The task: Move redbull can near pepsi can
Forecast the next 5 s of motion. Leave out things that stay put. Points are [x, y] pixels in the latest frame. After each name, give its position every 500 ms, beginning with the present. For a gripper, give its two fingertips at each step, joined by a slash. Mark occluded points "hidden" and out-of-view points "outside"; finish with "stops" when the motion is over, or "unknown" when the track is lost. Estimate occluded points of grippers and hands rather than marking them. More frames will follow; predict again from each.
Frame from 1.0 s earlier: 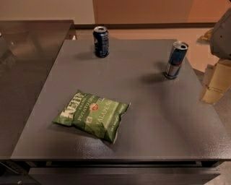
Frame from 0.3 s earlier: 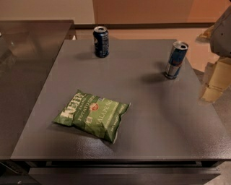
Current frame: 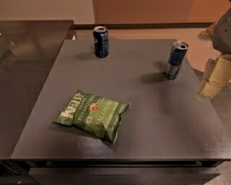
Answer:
slim blue and silver Red Bull can: [176, 60] [176, 60] [176, 60] [176, 60] [176, 60] [176, 60] [176, 60] [175, 57] [172, 52] [159, 43] [144, 38]
robot gripper: [202, 98]/[199, 37] [195, 89]/[201, 36] [189, 81]/[201, 36] [183, 75]/[201, 37] [180, 69]/[201, 38] [176, 67]/[196, 39] [171, 65]/[185, 43] [170, 61]/[176, 48] [167, 55]/[173, 43] [154, 45]/[161, 34] [139, 40]/[146, 29]

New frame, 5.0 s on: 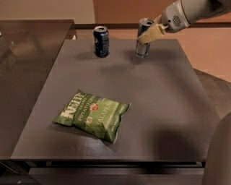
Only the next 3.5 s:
slim blue and silver Red Bull can: [144, 38] [134, 42] [126, 46] [121, 47] [118, 46] stops
robot gripper: [139, 40]/[146, 29] [129, 44]/[135, 33] [121, 47]/[128, 36] [117, 49]/[123, 38] [114, 48]/[120, 37] [113, 48]/[119, 37] [112, 51]/[117, 36] [111, 55]/[116, 35]

